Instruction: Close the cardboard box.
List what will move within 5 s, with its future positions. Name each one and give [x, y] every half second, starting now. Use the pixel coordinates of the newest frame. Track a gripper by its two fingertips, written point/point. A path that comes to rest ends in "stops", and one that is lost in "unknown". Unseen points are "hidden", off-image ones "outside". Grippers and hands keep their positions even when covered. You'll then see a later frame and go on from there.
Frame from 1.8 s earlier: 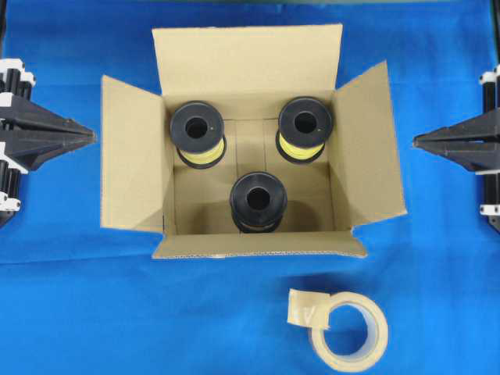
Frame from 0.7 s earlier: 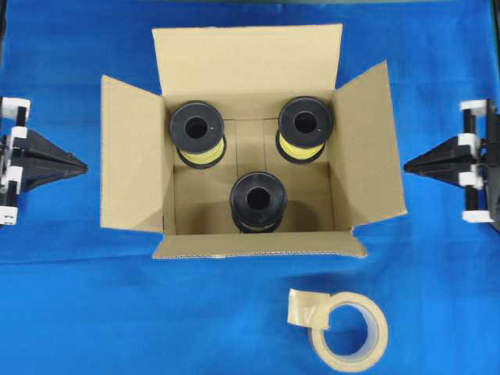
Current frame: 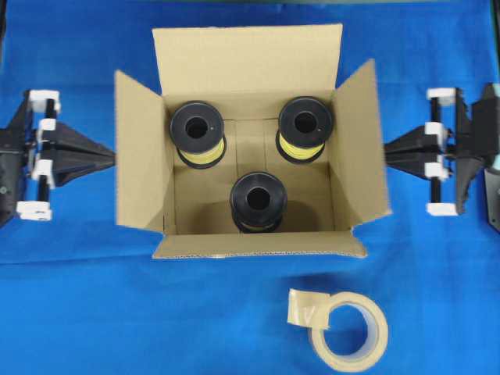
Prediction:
cardboard box: [253, 148] [254, 144] [254, 143] [254, 143] [254, 141] [254, 139] [254, 139] [254, 139] [254, 139] [253, 136] [253, 134]
robot's left gripper: [116, 158]/[116, 161] [178, 160]/[178, 164] [215, 169]/[215, 173] [243, 156]/[243, 160] [273, 92]/[274, 96] [276, 91]/[277, 94] [282, 90]/[283, 93] stops
robot's right gripper: [370, 160]/[371, 153] [324, 156]/[324, 149] [297, 165]/[297, 159] [296, 165]/[296, 159] [295, 168]/[296, 162] [294, 167]/[294, 161] [294, 175]/[294, 169] [324, 202]/[323, 195] [356, 294]/[353, 287] [345, 293]/[342, 285] [336, 204]/[335, 198]

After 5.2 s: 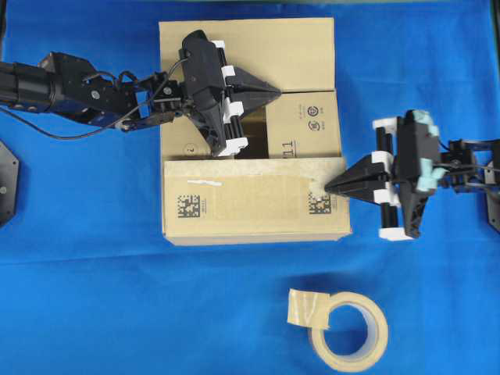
cardboard box: [252, 134] [252, 134] [252, 134] [252, 134] [252, 134] [253, 142] [254, 162] [254, 166] stops
robot's left gripper: [281, 91]/[282, 94] [281, 92]/[282, 96] [278, 62]/[279, 66] outside [248, 1]/[249, 5] [249, 13]/[250, 16] [255, 62]/[256, 65] [249, 126]/[250, 129] [235, 150]/[236, 154] [230, 154]/[231, 157] [230, 154]/[231, 158]
robot's right gripper: [330, 191]/[330, 185] [324, 192]/[325, 186] [324, 192]/[324, 186] [323, 192]/[323, 186] [322, 192]/[323, 186] [322, 191]/[322, 186] [322, 191]/[322, 185] [322, 188]/[323, 182] [323, 175]/[324, 169] [327, 155]/[328, 150] [328, 155]/[329, 149]

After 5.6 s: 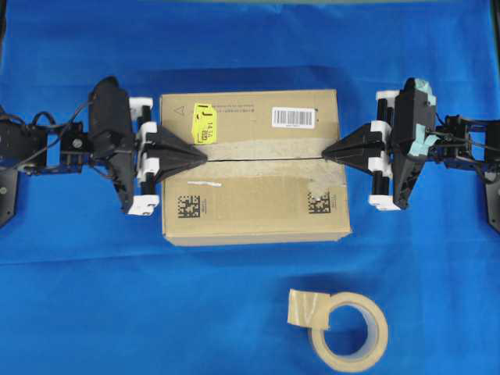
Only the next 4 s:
robot's left gripper: [204, 158]/[204, 161] [189, 160]/[189, 164] [189, 163]/[189, 166] [190, 163]/[190, 167] [190, 165]/[191, 168] stops

